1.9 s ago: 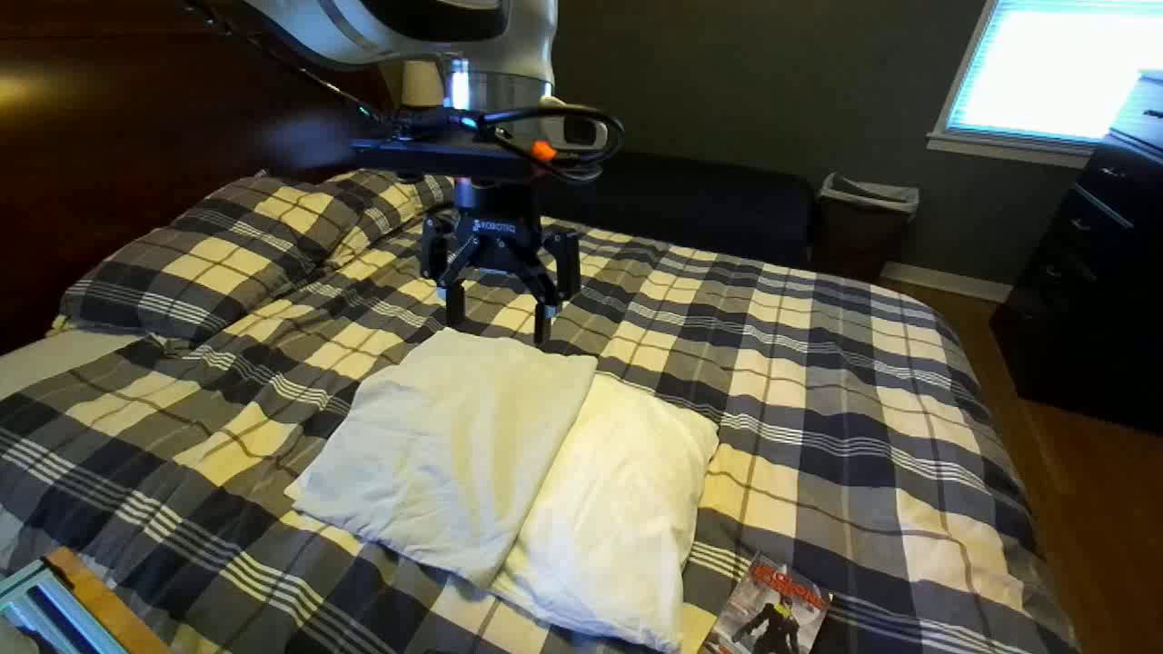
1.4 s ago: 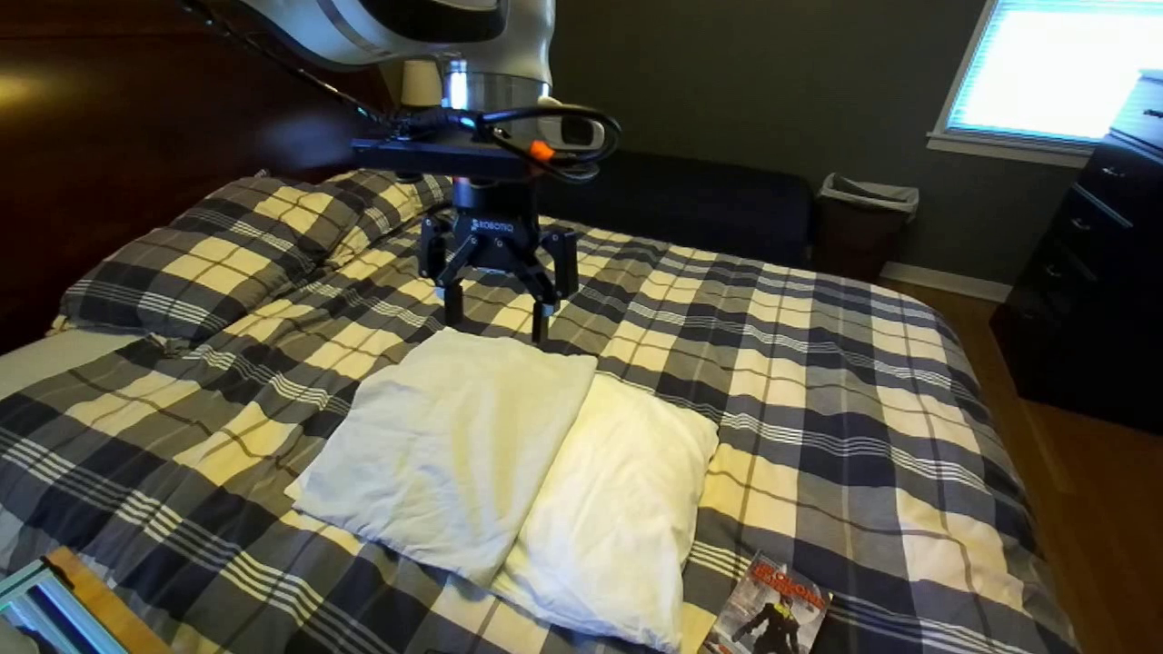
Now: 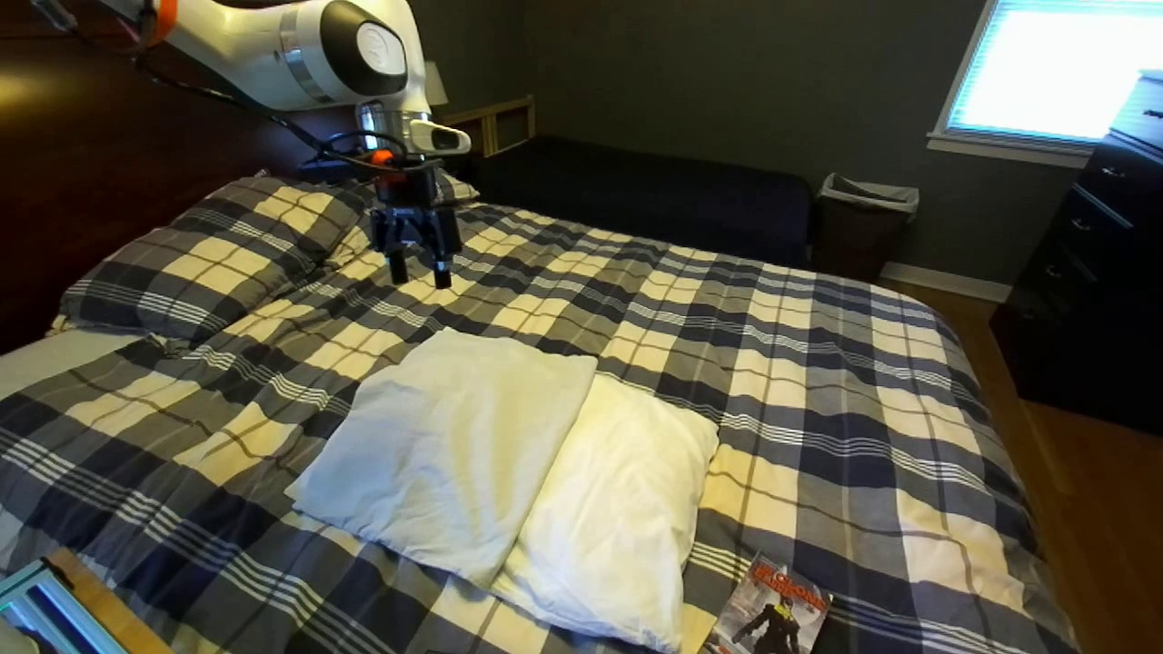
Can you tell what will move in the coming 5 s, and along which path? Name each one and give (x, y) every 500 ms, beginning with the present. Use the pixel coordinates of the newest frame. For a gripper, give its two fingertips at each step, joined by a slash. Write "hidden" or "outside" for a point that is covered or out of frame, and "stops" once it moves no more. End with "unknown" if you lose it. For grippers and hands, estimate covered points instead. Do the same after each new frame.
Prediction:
gripper: (446, 287)/(406, 283) (448, 286)/(407, 282) (428, 289)/(387, 287) (424, 295)/(385, 299) (428, 303)/(389, 308) (413, 333)/(371, 336) (408, 331)/(365, 335) (390, 345)/(349, 351) (400, 354)/(361, 365) (403, 354)/(365, 366) (403, 365)/(365, 377)

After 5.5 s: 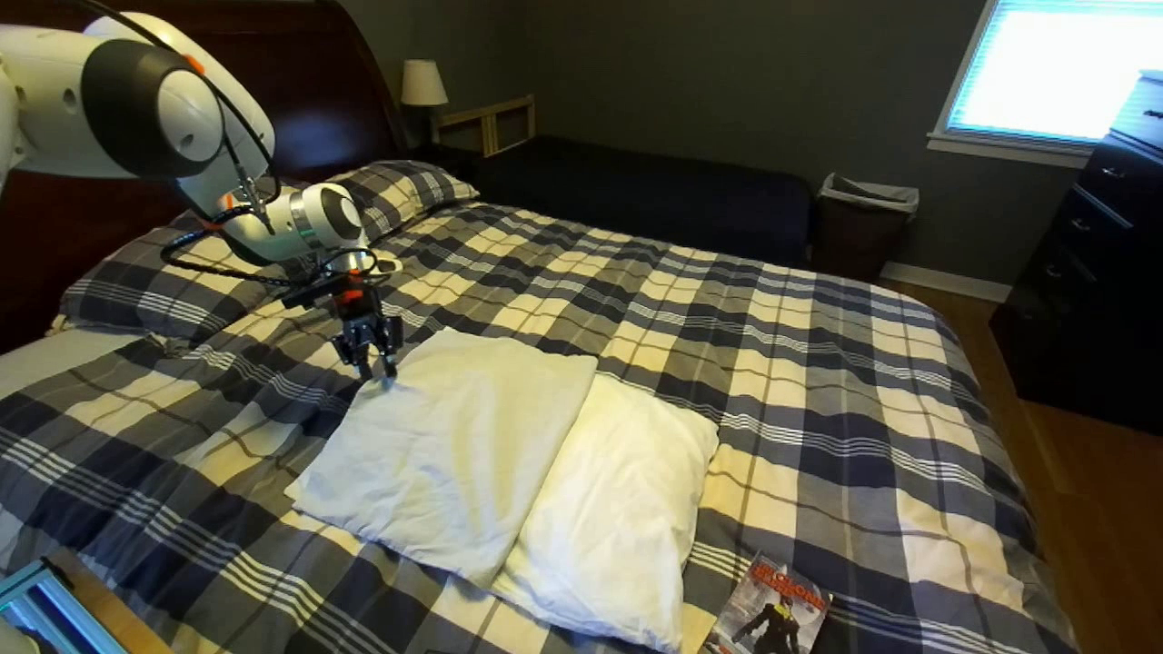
gripper: (395, 373)/(373, 381) (396, 365)/(395, 365) (408, 356)/(397, 360) (404, 351)/(368, 362) (404, 361)/(363, 374) (406, 363)/(365, 376) (403, 370)/(369, 380) (391, 378)/(380, 381) (386, 379)/(386, 380) (396, 368)/(375, 374) (404, 364)/(361, 374)

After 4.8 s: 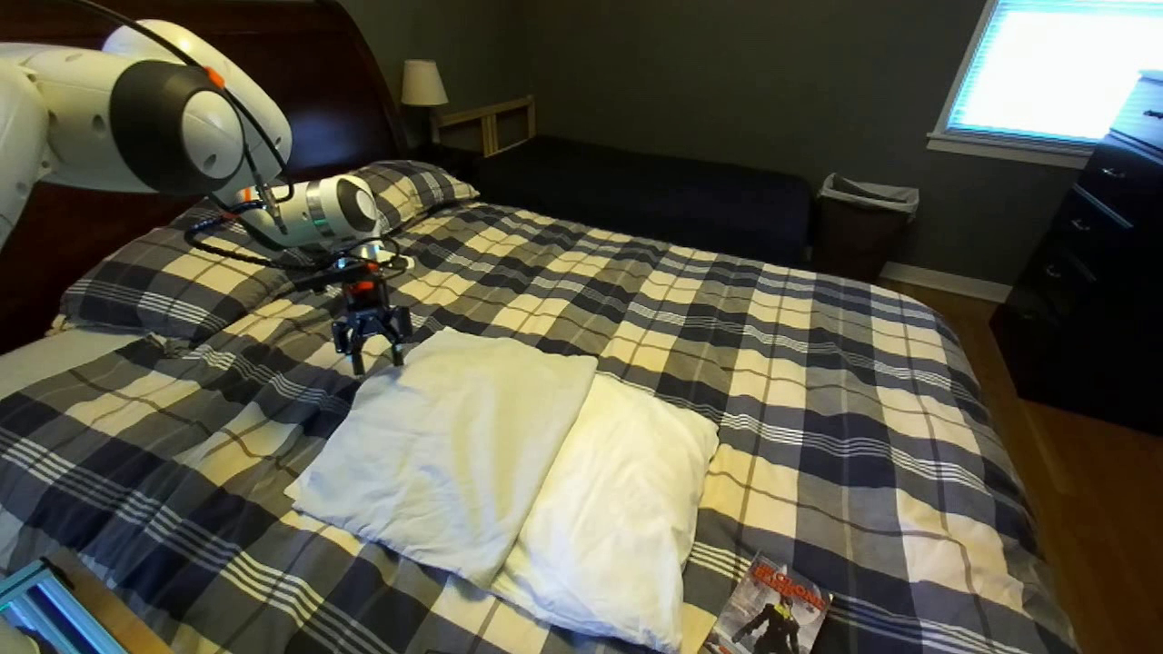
gripper: (401, 364)/(365, 372) (403, 370)/(361, 379) (390, 380)/(369, 384) (380, 385)/(379, 385) (385, 381)/(385, 381) (396, 376)/(395, 376) (400, 380)/(399, 380) (428, 379)/(427, 379) (429, 379)/(428, 380) (452, 387)/(452, 387) (480, 395)/(479, 395)

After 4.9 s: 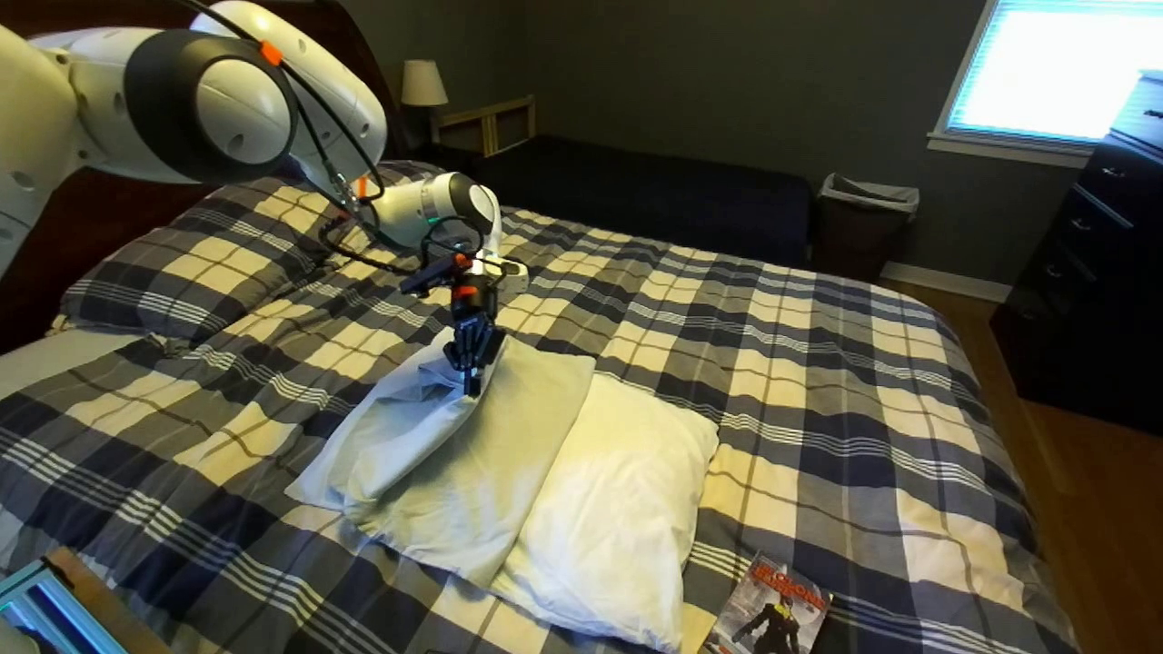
light grey pillowcase: (458, 452) (460, 453) (463, 456) (466, 459) (470, 462) (478, 466) (487, 470) (491, 472) (511, 477) (524, 483) (536, 486)
gripper: (475, 393)/(475, 394) (485, 397)/(484, 398) (503, 407)/(503, 407) (539, 416)/(538, 416) (565, 426)/(565, 426) (604, 439)/(603, 439) (624, 432)/(623, 432) (631, 434)/(630, 434) (669, 463)/(669, 463) (694, 468)/(694, 467) (718, 488)/(718, 488)

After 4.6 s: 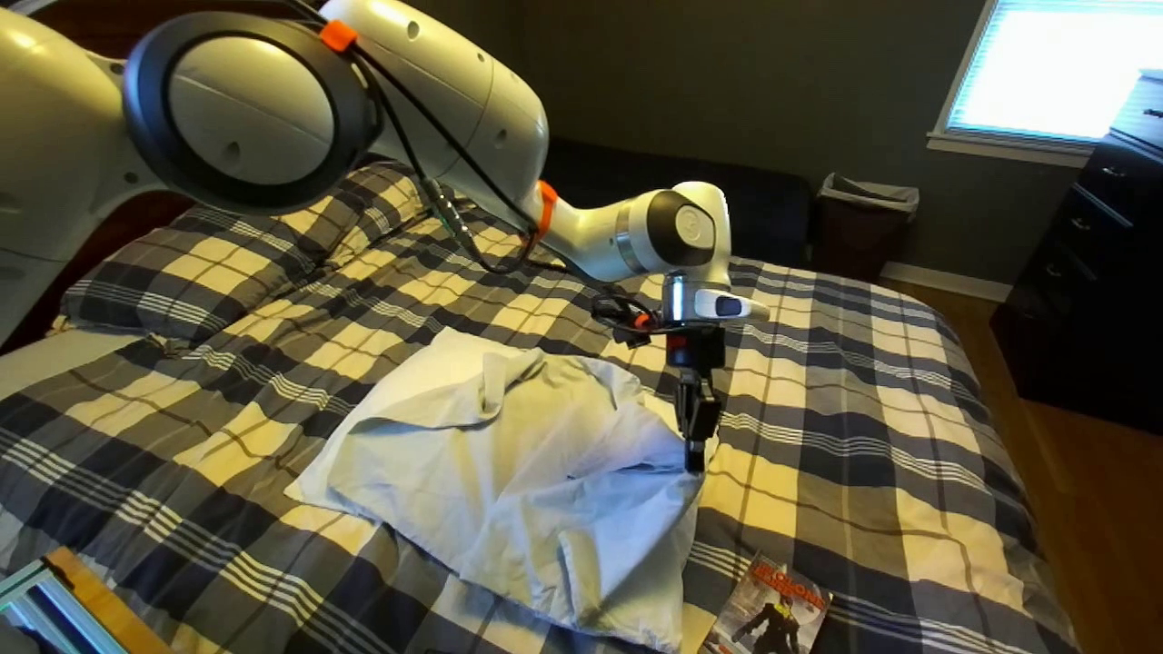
light grey pillowcase: (527, 483) (538, 487) (546, 490) (552, 496) (555, 501) stops
gripper: (698, 471)/(697, 471) (725, 490)/(725, 490) (749, 488)/(749, 488) (750, 475)/(742, 469) (701, 442)/(677, 423) (669, 448)/(630, 424) (655, 446)/(614, 423) (618, 382)/(575, 367) (570, 357)/(524, 344) (538, 365)/(490, 351) (532, 368)/(484, 356)

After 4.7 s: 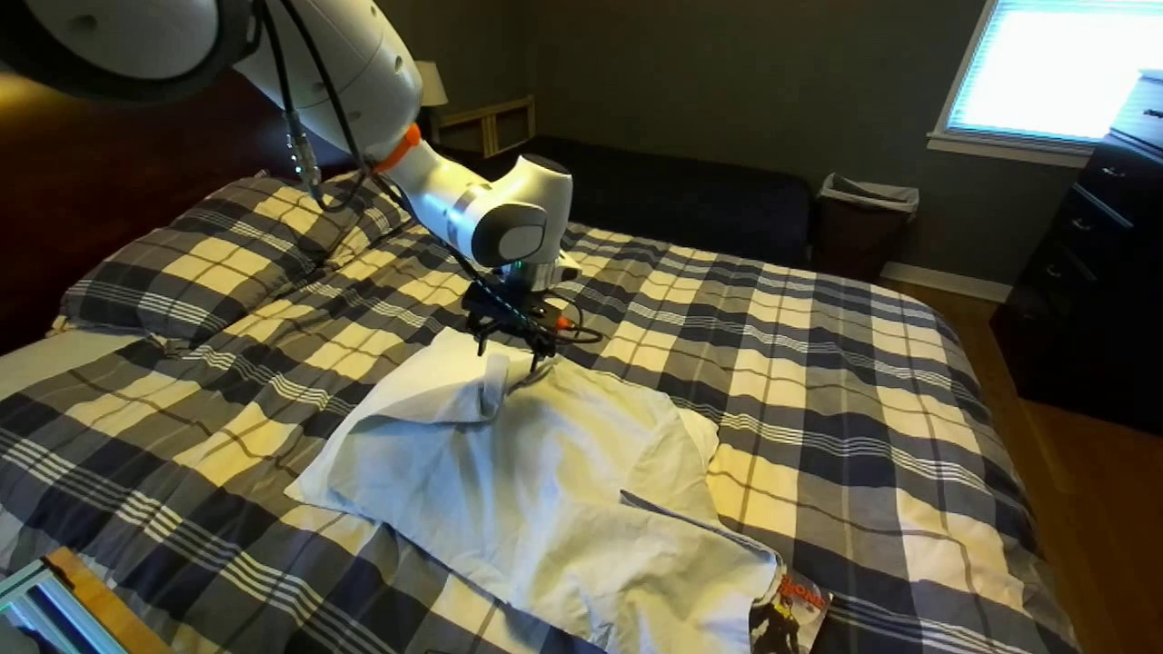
gripper: (533, 369)/(485, 355) (528, 367)/(480, 355) (525, 366)/(478, 355) (522, 366)/(476, 354) (503, 369)/(480, 363) (475, 352)/(474, 352) (458, 331)/(457, 330) (457, 329)/(455, 328) (453, 316)/(452, 316) (469, 316)/(468, 315) (471, 304)/(470, 304)

